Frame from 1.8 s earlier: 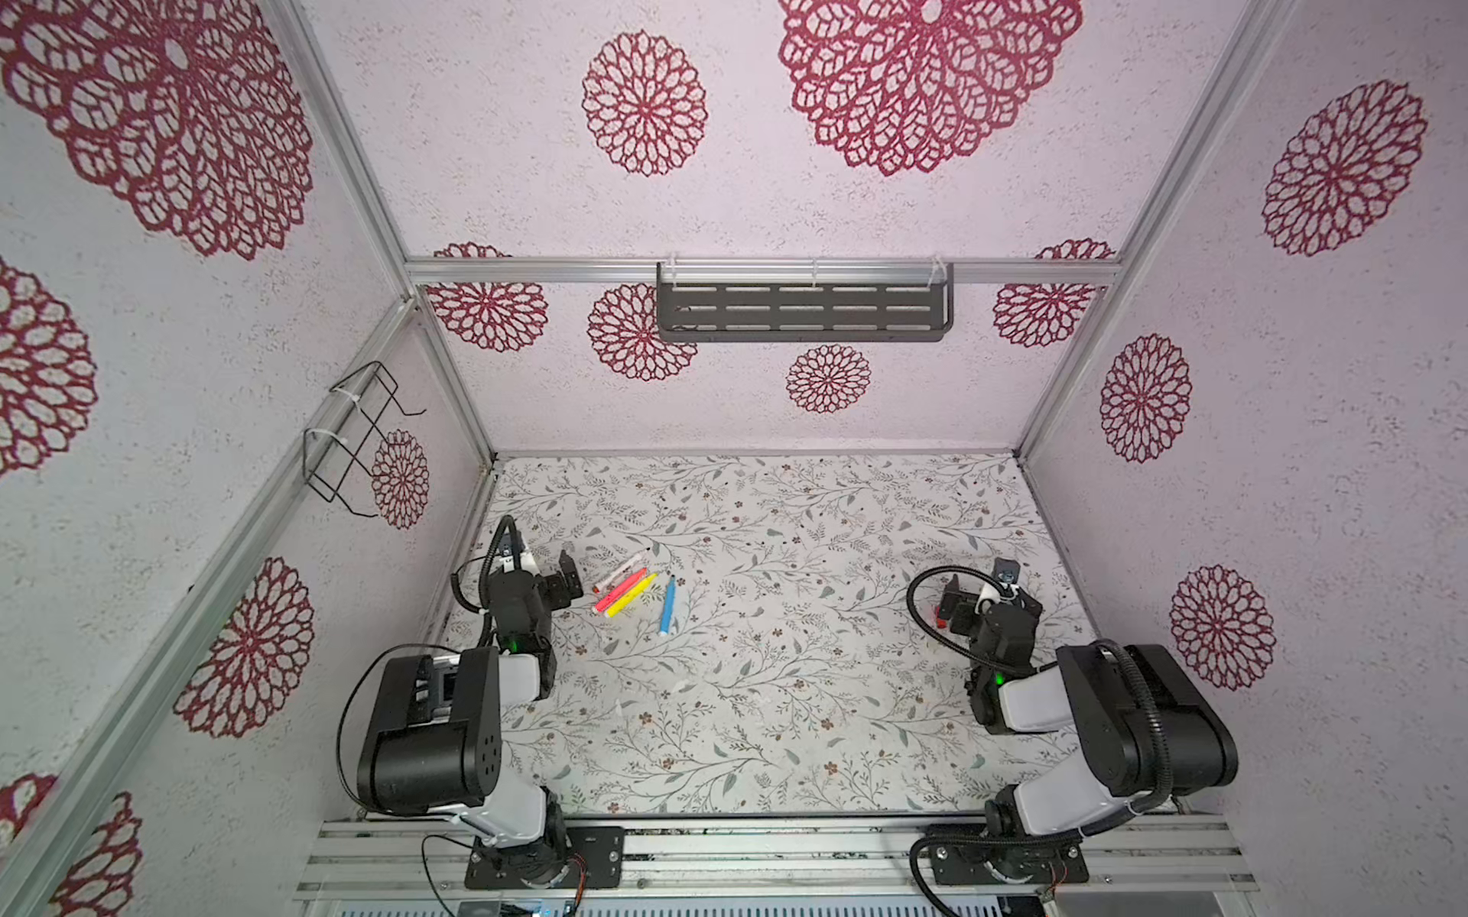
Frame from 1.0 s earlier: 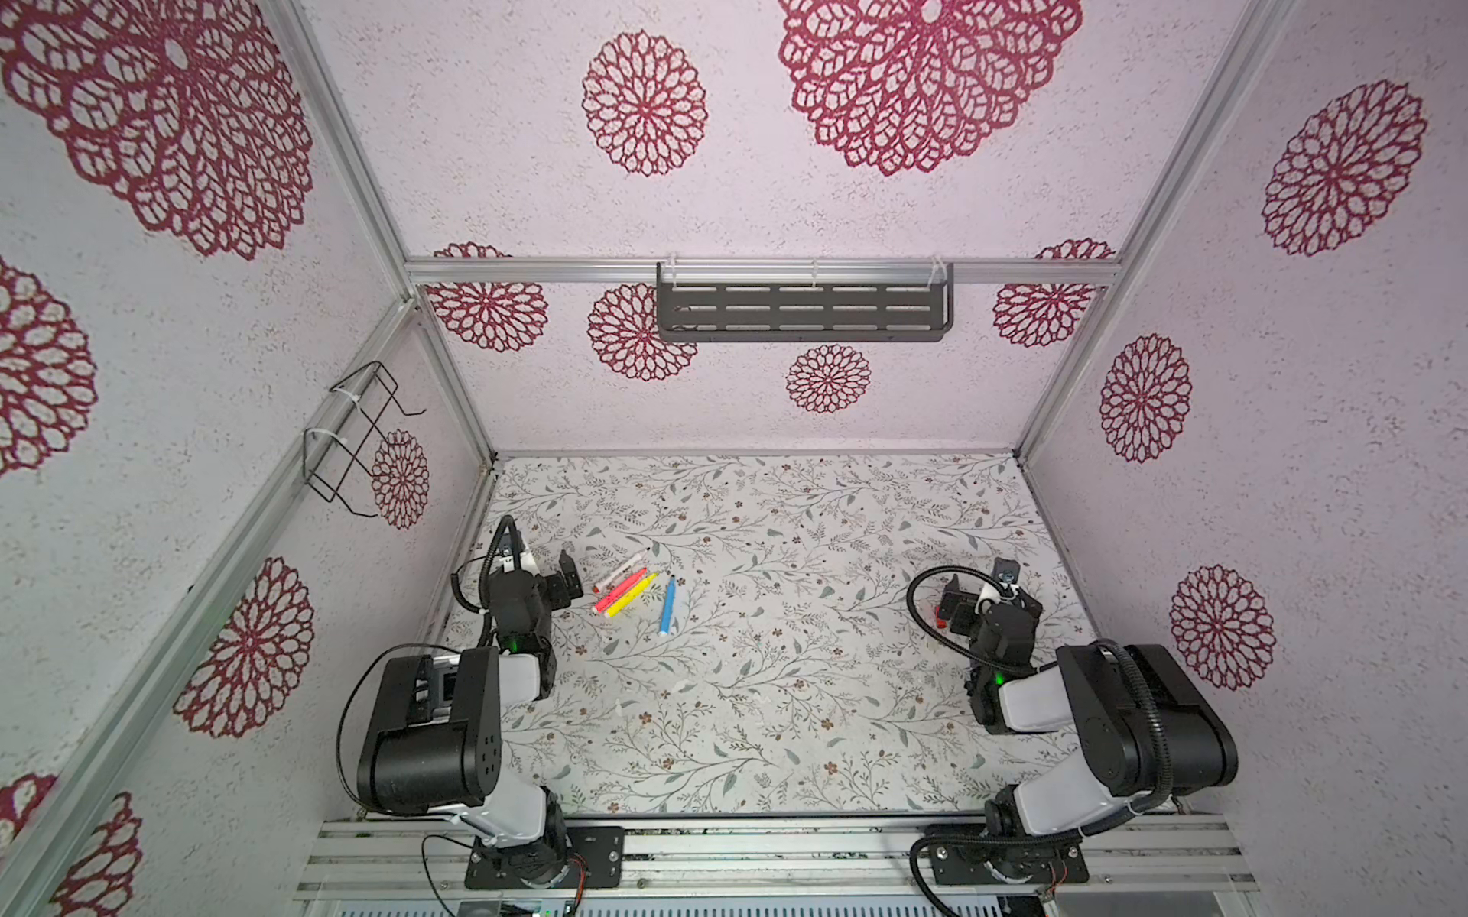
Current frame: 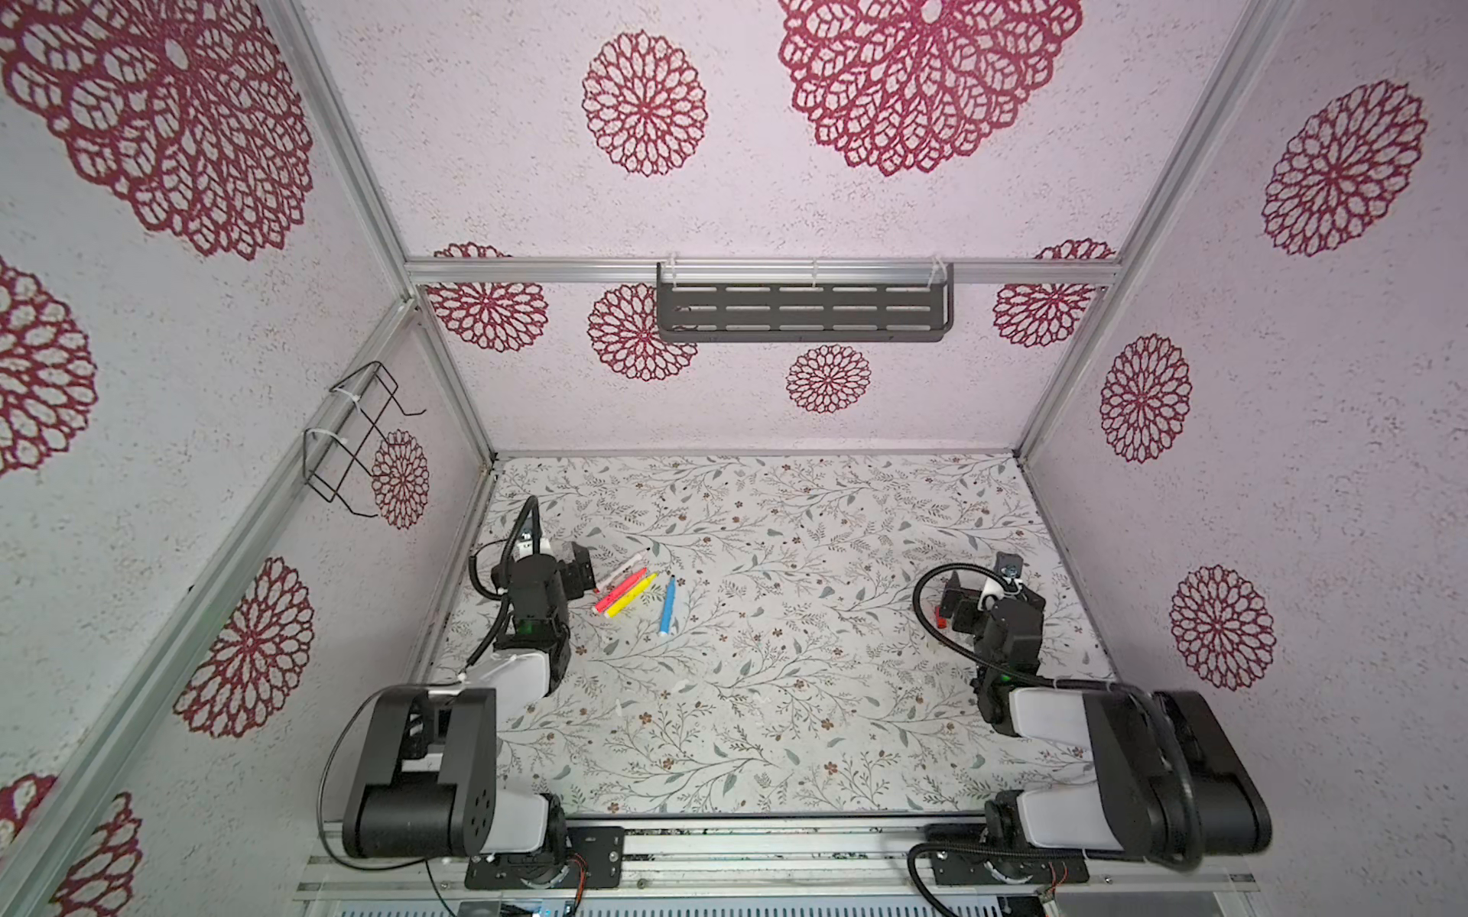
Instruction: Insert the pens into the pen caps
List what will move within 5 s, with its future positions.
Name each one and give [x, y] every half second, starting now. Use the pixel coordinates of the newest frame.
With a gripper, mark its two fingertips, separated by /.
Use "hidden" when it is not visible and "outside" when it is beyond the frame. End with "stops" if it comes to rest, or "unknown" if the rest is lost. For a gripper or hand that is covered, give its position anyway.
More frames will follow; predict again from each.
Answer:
blue highlighter pen: [667, 605] [667, 605] [667, 605] [667, 605] [667, 605] [667, 605] [667, 605] [667, 605] [667, 605] [674, 610] [696, 593]
robot's left gripper: [512, 557]/[571, 544] [557, 505]/[621, 492] [599, 577]/[653, 569] [640, 603]/[680, 597] [653, 603]/[686, 599] [652, 616]/[682, 613] [651, 619]/[680, 616] [654, 623]/[680, 621] [663, 617]/[679, 616] [671, 621]/[680, 621] [691, 606]/[699, 606]
robot's right gripper: [954, 572]/[1015, 582] [914, 512]/[964, 519] [894, 531]/[942, 541] [886, 555]/[935, 564] [888, 563]/[939, 572] stops

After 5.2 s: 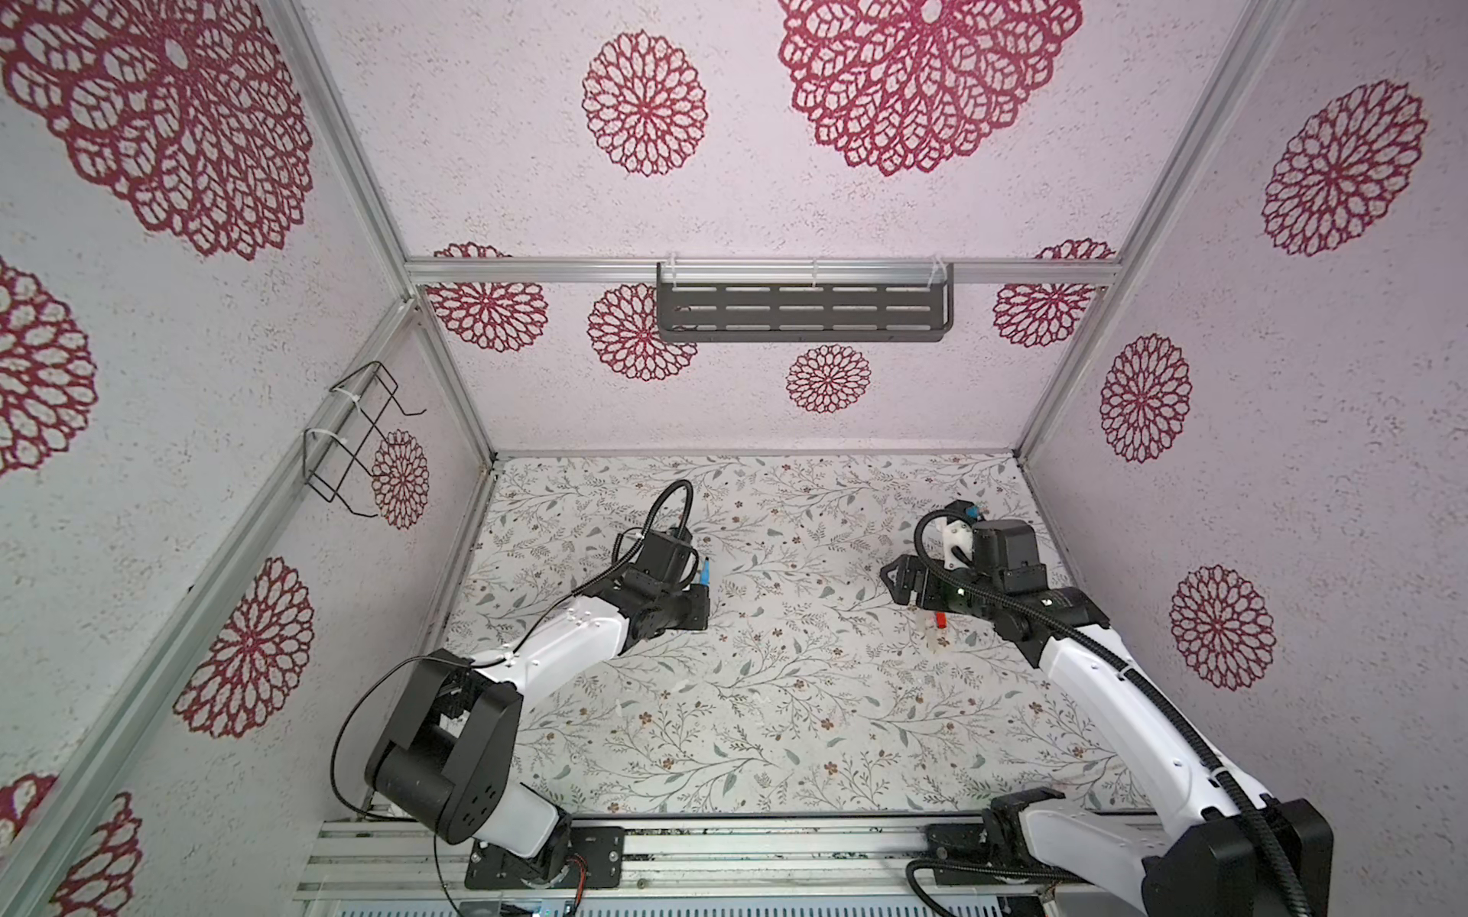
blue highlighter pen: [704, 587] [725, 585] [759, 591] [776, 595] [785, 598] [787, 597] [787, 596] [787, 594] stops
robot's left gripper: [698, 606]/[707, 607] [722, 601]/[729, 602] [757, 603]/[764, 605] [775, 611]/[782, 613] [782, 613]/[790, 615] [783, 613]/[791, 616] [777, 614]/[802, 622] [776, 612]/[807, 622] [778, 610]/[812, 622] [781, 611]/[805, 619] [788, 611]/[795, 614]
robot's right gripper: [881, 574]/[930, 580] [839, 582]/[877, 583] [804, 593]/[834, 592] [785, 587]/[807, 587] [774, 589]/[791, 589] [780, 588]/[786, 588] stops

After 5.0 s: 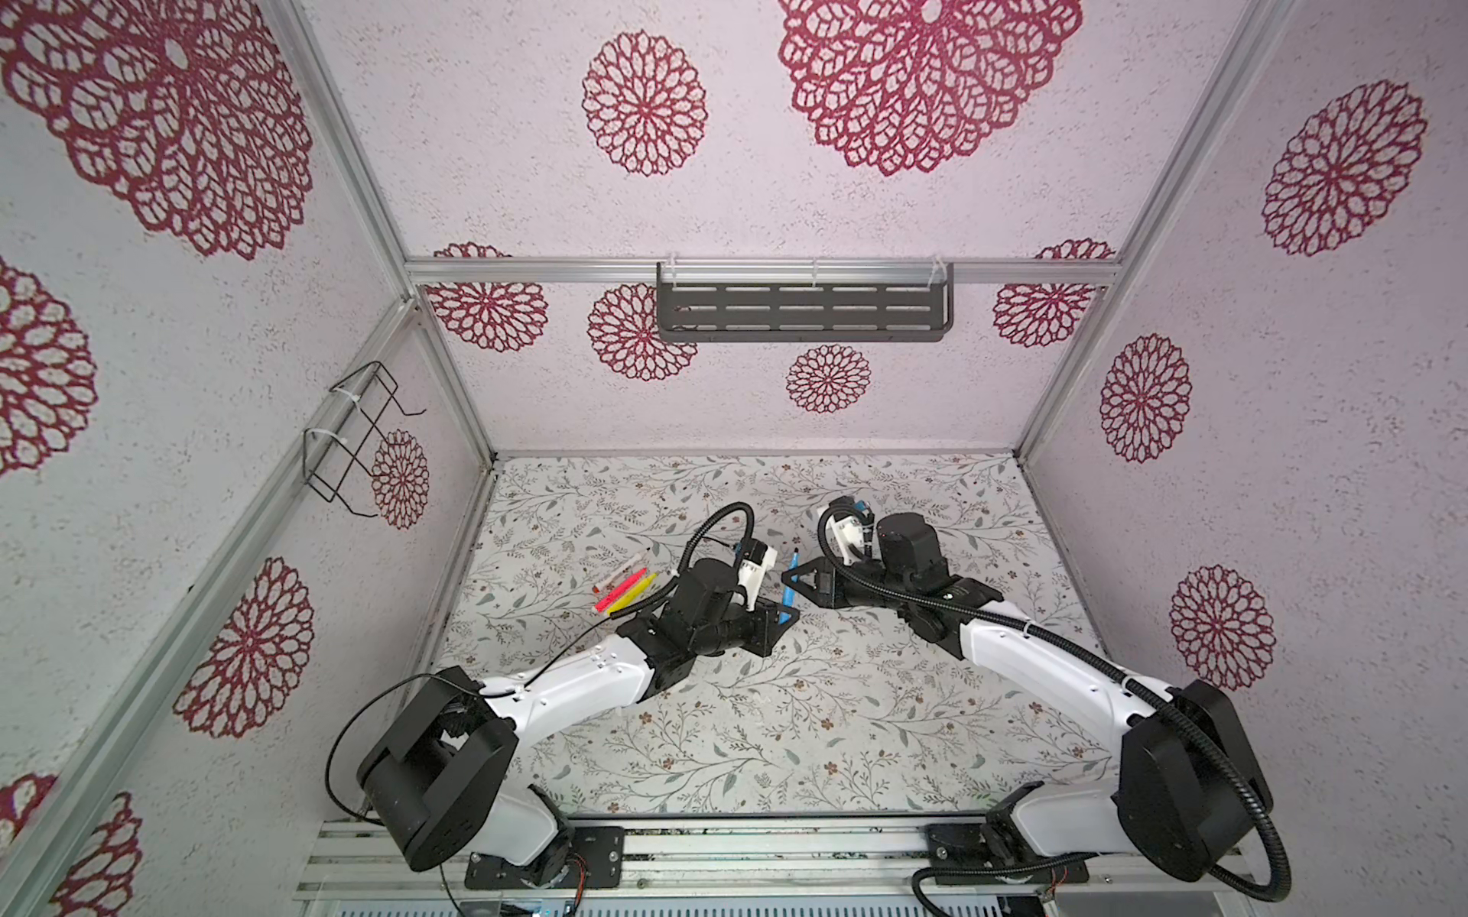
blue highlighter pen: [789, 585] [768, 582] [745, 585] [741, 594] [740, 593] [739, 592] [738, 591] [734, 589] [729, 589] [725, 589] [718, 585]
robot's left gripper: [788, 611]/[795, 614] [769, 607]/[777, 608] [745, 611]/[753, 613] [740, 620]/[748, 622] [740, 620]/[748, 622] [739, 621]/[747, 622] [738, 618]/[746, 620] [733, 617]/[742, 618] [728, 615]/[737, 617] stops
robot's right gripper: [783, 577]/[789, 577] [794, 575]/[817, 575] [907, 568]/[940, 583] [905, 597]/[937, 609] [910, 610]/[932, 616] [908, 616]/[928, 620] [898, 616]/[918, 619] [853, 619]/[872, 618] [838, 616]/[860, 615] [817, 618]/[838, 616] [799, 629]/[819, 625]

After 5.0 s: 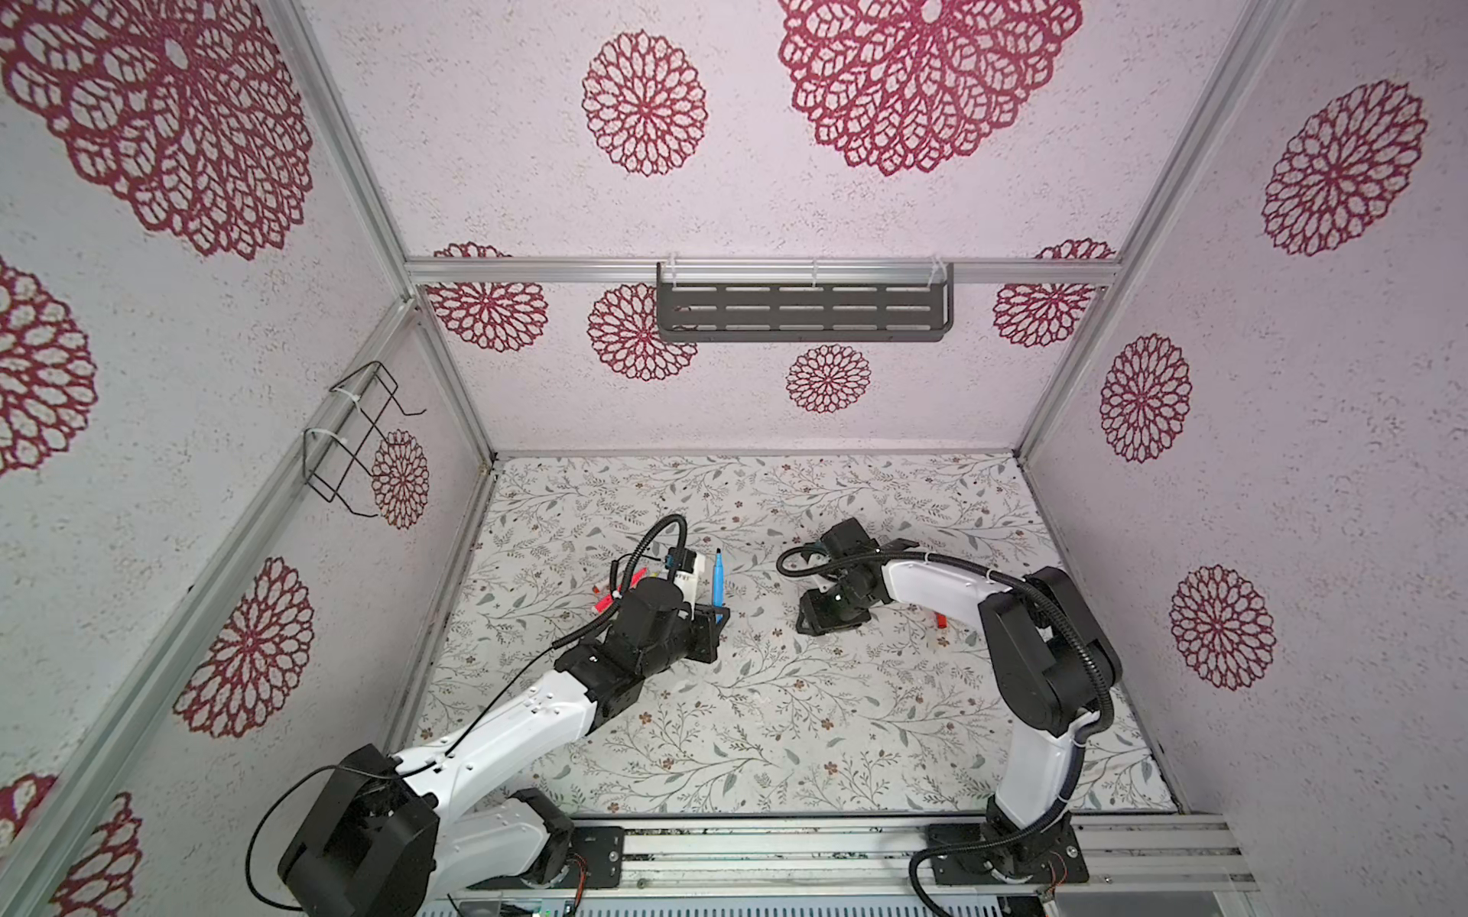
blue highlighter pen: [718, 585] [711, 582] [704, 587] [704, 588] [703, 590] [702, 591] [702, 589] [702, 589] [700, 589] [716, 599] [738, 614]

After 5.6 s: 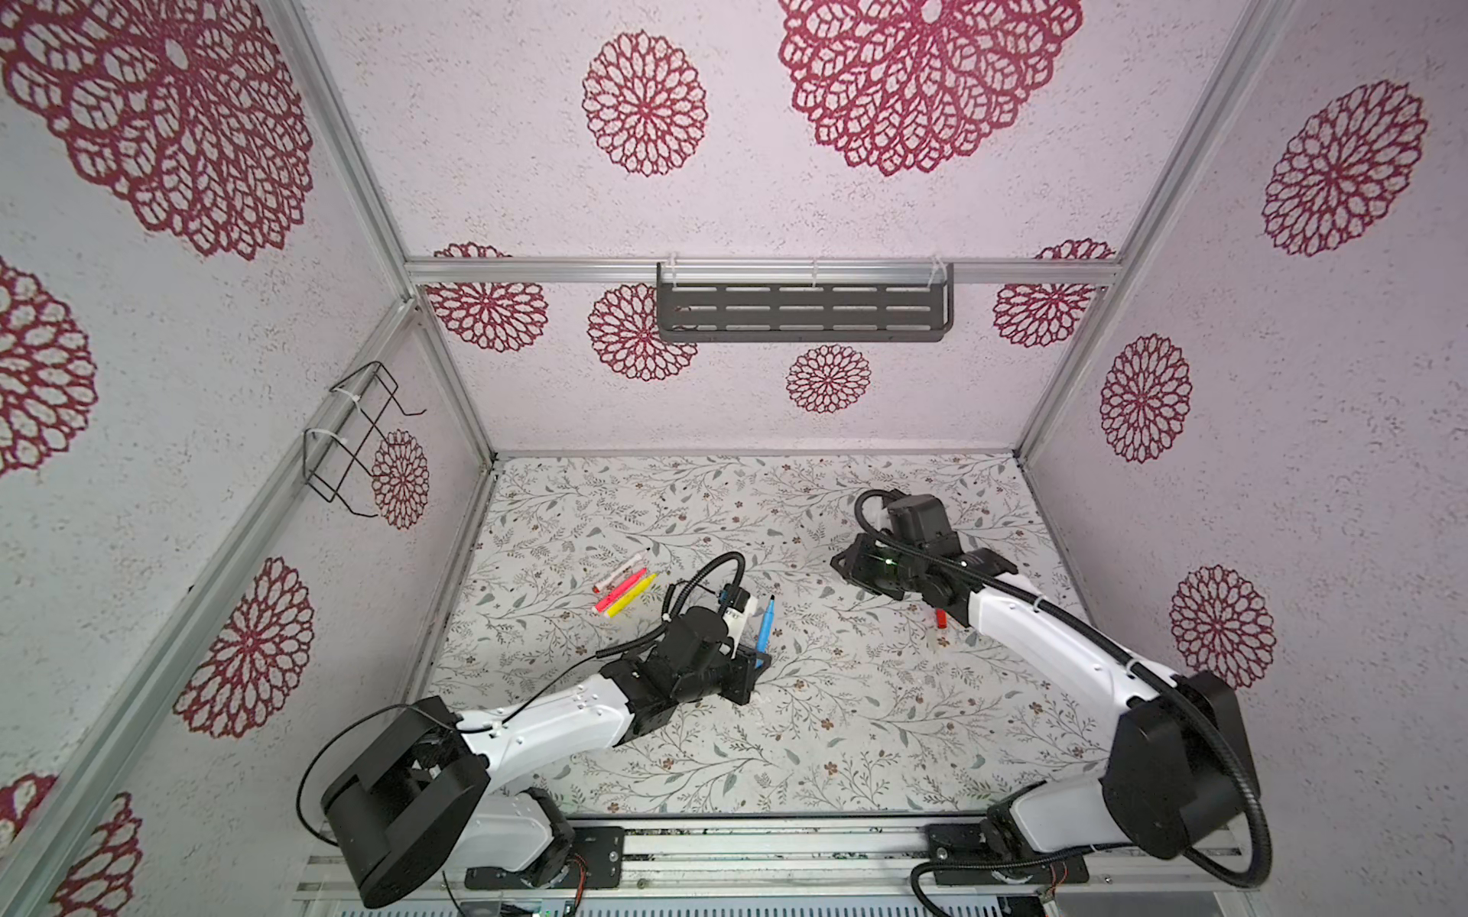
blue highlighter pen: [764, 630] [784, 625] [801, 621] [803, 617] stops
robot's left gripper: [762, 659]/[770, 663] [796, 648]/[803, 652] [799, 649]/[807, 653] [801, 644]/[808, 649] stops

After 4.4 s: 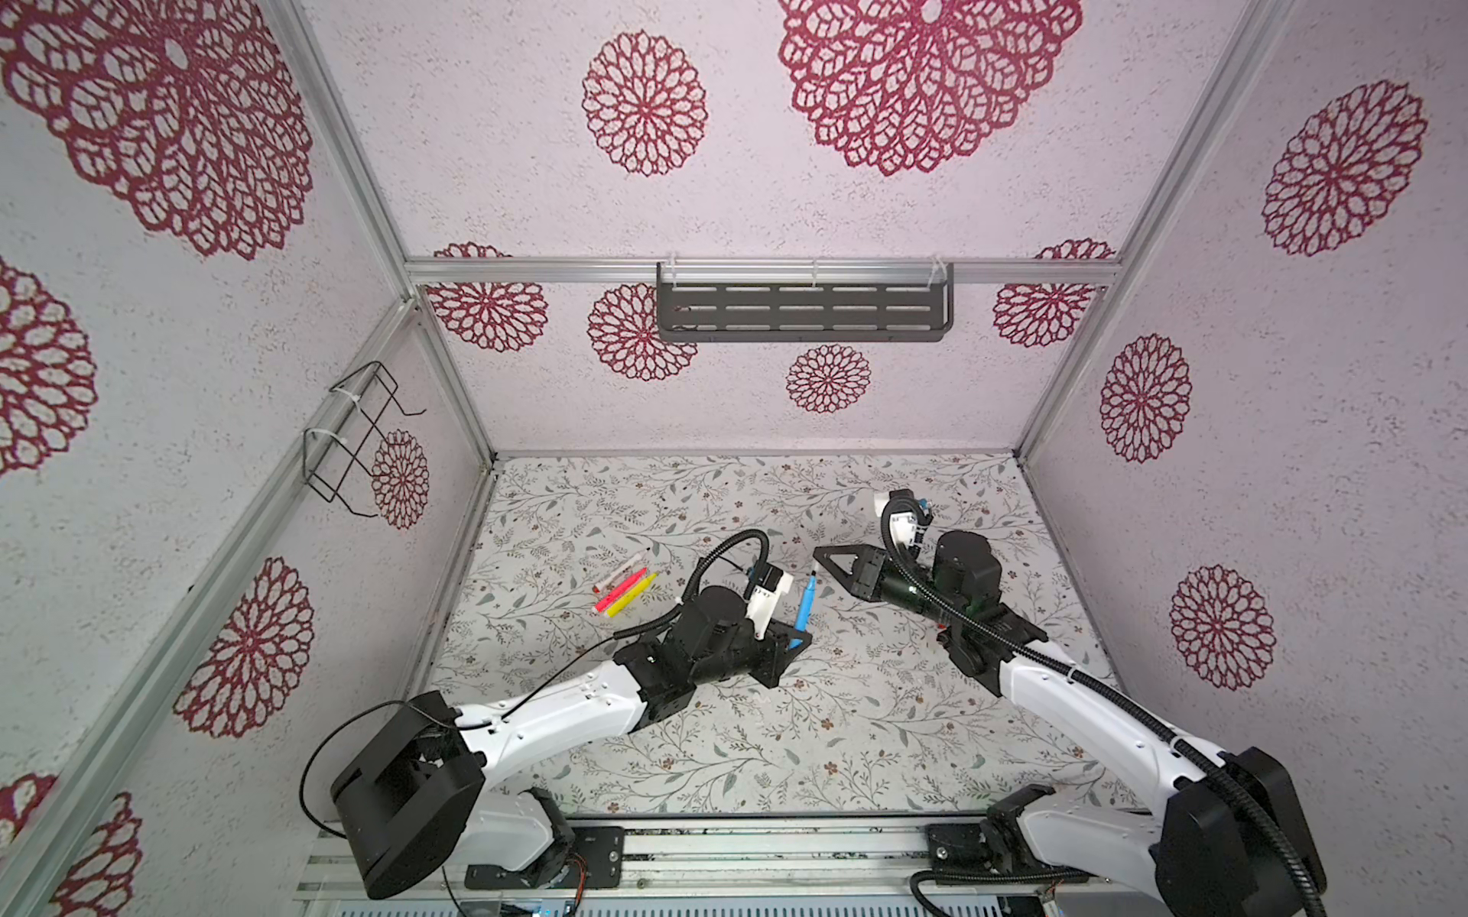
blue highlighter pen: [805, 610] [805, 609] [803, 608] [798, 610] [798, 608] [787, 580] [791, 584] [795, 588] stops
robot's left gripper: [802, 636]/[810, 641] [802, 635]/[810, 640] [802, 634]/[810, 638] [799, 632]/[806, 637] [799, 627]/[805, 632] [791, 605]/[798, 610] [792, 602]/[799, 607] [796, 609]/[805, 615] stops
robot's right gripper: [815, 552]/[819, 552] [814, 553]/[817, 553] [811, 557]/[814, 557] [804, 566]/[807, 565] [805, 566]/[807, 562] [795, 575]/[800, 565] [805, 567]/[816, 556] [802, 526]/[818, 515] [795, 538]/[807, 529] stops

